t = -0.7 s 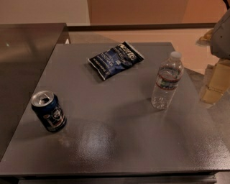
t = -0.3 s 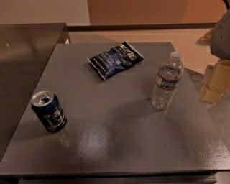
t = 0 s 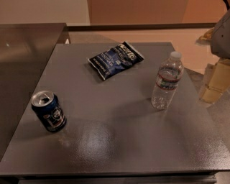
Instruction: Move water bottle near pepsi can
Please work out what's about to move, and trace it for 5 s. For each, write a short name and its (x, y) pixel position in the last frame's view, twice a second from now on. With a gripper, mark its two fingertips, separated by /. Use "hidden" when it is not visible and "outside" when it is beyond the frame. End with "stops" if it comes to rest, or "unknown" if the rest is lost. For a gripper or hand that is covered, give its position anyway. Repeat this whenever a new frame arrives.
clear plastic water bottle: (167, 82) (167, 82) (167, 82) (167, 82) (167, 82) (164, 85) (152, 81) (134, 75) (114, 80) (96, 89) (83, 97)
robot gripper: (204, 104)/(196, 42) (195, 103)/(193, 45) (187, 101)/(188, 48) (179, 99)/(180, 51) (167, 97)/(169, 57) (160, 89)/(165, 63) (146, 82)/(152, 60) (127, 74)/(134, 53) (107, 79)/(113, 57) (88, 90)/(94, 66) (75, 99)/(80, 75)

